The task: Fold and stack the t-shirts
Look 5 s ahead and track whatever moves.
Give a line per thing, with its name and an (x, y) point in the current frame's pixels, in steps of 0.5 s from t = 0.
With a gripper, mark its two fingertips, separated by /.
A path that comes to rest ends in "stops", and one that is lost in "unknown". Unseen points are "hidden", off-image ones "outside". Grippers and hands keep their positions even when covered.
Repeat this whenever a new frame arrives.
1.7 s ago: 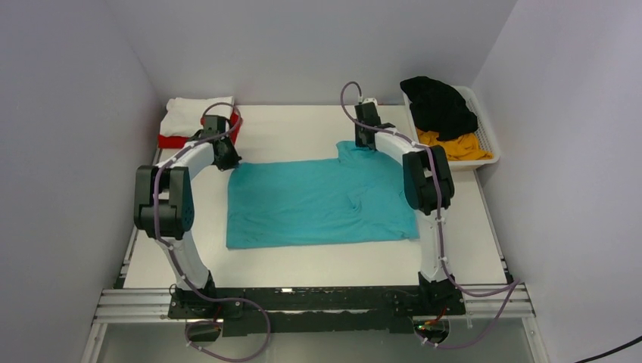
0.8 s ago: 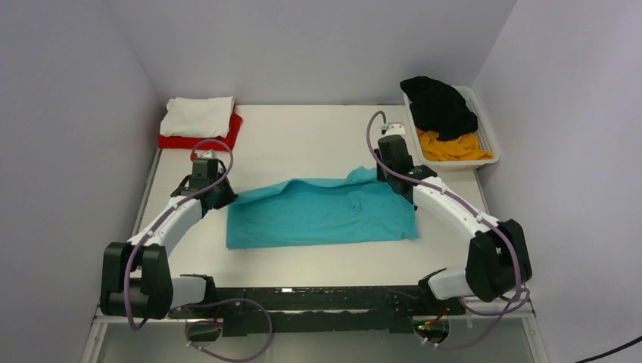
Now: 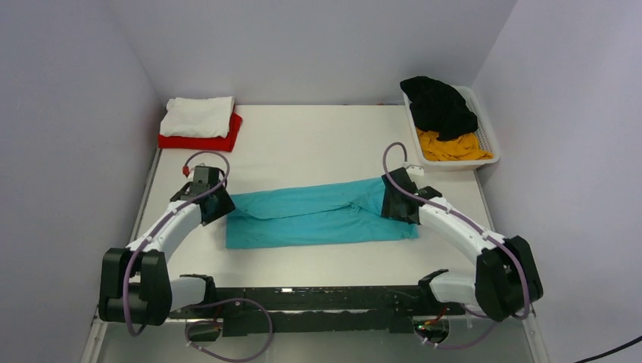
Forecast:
teal t-shirt: (322, 215) (321, 214) (321, 214) (320, 214) (319, 211) (318, 198) (323, 184) stops
robot's left gripper: (214, 218)/(230, 209) (233, 188)/(257, 177) (253, 204)/(276, 194) (248, 202)/(272, 193) (265, 198)/(287, 191) (277, 208)/(297, 200) (321, 221)/(341, 216) (311, 222)/(334, 224) (306, 248)/(323, 261) (309, 253)/(316, 259) (312, 257)/(312, 257)
robot's right gripper: (391, 213)/(412, 217) (369, 184)/(396, 190) (346, 201)/(371, 202) (339, 232)/(362, 222) (362, 215)/(386, 227) (352, 160)/(374, 171) (313, 124)/(333, 129) (319, 125)/(340, 127) (357, 184)/(382, 191) (361, 218)/(386, 224) (358, 252)/(367, 255)

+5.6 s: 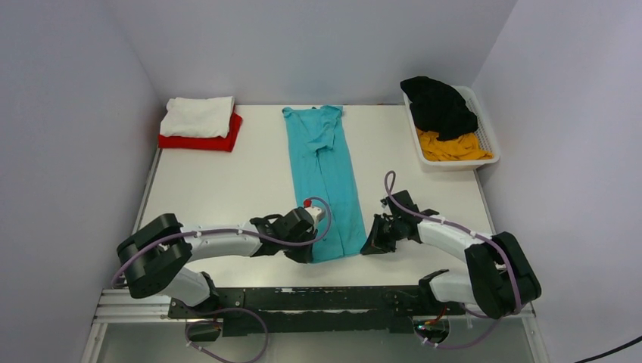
teal t-shirt: (325, 185) (321, 195) (320, 179) (320, 169) stops
robot's left gripper: (311, 259)/(311, 259) (302, 273)/(302, 273) (304, 213)/(304, 213) (292, 179)/(292, 179) (292, 171)/(293, 171) (281, 163)/(297, 163) (264, 178)/(289, 175) (248, 224)/(272, 218) (253, 220)/(276, 214) (280, 211)/(301, 208) (293, 209)/(298, 208)
robot's right gripper: (361, 252)/(362, 252) (354, 268)/(354, 268) (347, 213)/(348, 213) (340, 177)/(341, 177) (343, 172)/(343, 172) (341, 166)/(347, 168) (324, 172)/(345, 174) (301, 181)/(321, 180) (300, 150)/(322, 149) (345, 173)/(368, 178) (348, 191)/(370, 197)

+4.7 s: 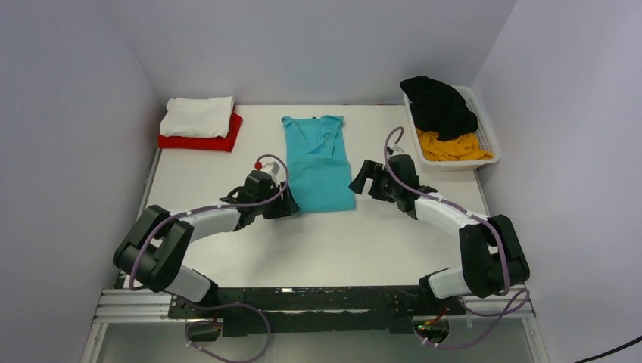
teal t-shirt: (319, 164) (319, 164) (319, 164) (321, 177) (325, 200) (326, 202) (325, 190) (326, 184) (326, 185) (324, 183) (311, 171)
robot's left gripper: (285, 211)/(300, 209) (297, 208)/(297, 208) (298, 208)/(298, 208) (297, 209)/(297, 209) (291, 239)/(291, 239) (294, 220)/(294, 220) (296, 160)/(296, 160) (296, 153)/(296, 153) (281, 155)/(306, 153) (289, 181)/(307, 178) (315, 182)/(315, 182)
robot's right gripper: (350, 185)/(373, 191) (348, 198)/(367, 204) (345, 199)/(354, 202) (345, 208)/(350, 209) (351, 242)/(352, 242) (355, 228)/(356, 228) (355, 178)/(355, 178) (354, 167)/(356, 167) (350, 151)/(373, 157) (353, 170)/(374, 174) (358, 168)/(380, 172)

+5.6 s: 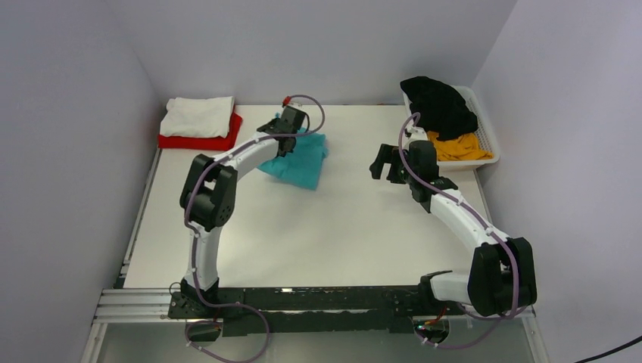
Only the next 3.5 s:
teal t-shirt: (295, 156) (248, 126) (219, 110) (210, 108) (203, 107) stops
robot's left gripper: (277, 145)/(277, 145) (229, 99)/(229, 100) (210, 84)/(210, 84) (191, 87)/(191, 87) (156, 108)/(175, 95) (187, 92)/(210, 83) (231, 144)/(259, 141) (235, 183)/(263, 181)
robot's right gripper: (371, 167)/(397, 170) (379, 163)/(406, 167) (380, 164)/(407, 168) (381, 165)/(407, 169) (382, 167)/(408, 171) (382, 165)/(409, 170) (389, 173)/(415, 180) (391, 172)/(418, 181)

